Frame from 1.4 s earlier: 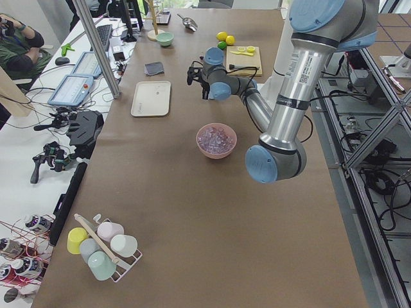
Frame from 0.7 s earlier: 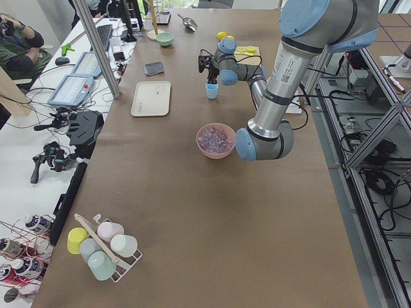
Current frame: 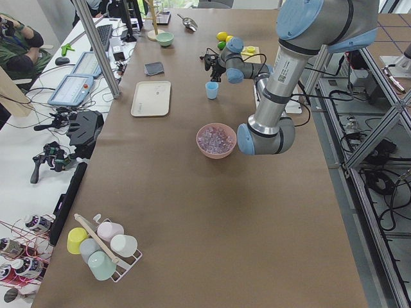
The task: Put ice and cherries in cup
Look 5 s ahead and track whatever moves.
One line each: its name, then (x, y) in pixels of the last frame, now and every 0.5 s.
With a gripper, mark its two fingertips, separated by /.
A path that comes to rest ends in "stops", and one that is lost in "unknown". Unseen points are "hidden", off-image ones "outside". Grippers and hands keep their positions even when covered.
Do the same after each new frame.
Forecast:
robot's left gripper: (212, 81)/(212, 78) (211, 82)/(210, 72) (212, 84)/(212, 71) (199, 95)/(204, 83) (182, 133)/(193, 122) (172, 162)/(185, 147) (174, 172)/(186, 156) (178, 181)/(191, 164) stops
robot's right gripper: (210, 2)/outside (210, 2)/outside (210, 3)/outside (208, 11)/(208, 7) (202, 23)/(203, 18) (199, 37)/(200, 31) (198, 45)/(200, 41) (200, 49)/(201, 47) (202, 52)/(204, 50) (203, 54)/(204, 52) (203, 55)/(204, 54)

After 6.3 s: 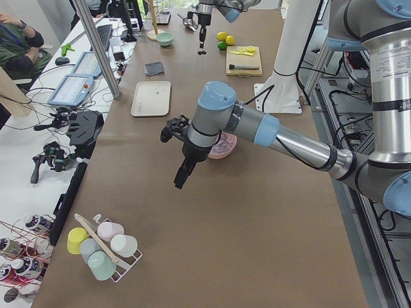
dark cherries: (202, 53) (204, 62) (207, 71) (209, 79) hidden hidden hidden hidden hidden hidden hidden
robot's left gripper: (178, 187)/(190, 169) (178, 188)/(190, 170) (178, 188)/(189, 170) (178, 188)/(190, 170) (178, 188)/(190, 170) (184, 204)/(194, 184) (207, 225)/(210, 201) (217, 232)/(215, 208) stops
robot's right gripper: (202, 49)/(202, 49) (206, 64)/(206, 64) (209, 75)/(209, 75) (209, 76)/(209, 75) (209, 76)/(210, 72) (199, 61)/(202, 54) (189, 30)/(190, 23) (196, 7)/outside (211, 1)/outside (216, 2)/outside (215, 1)/outside

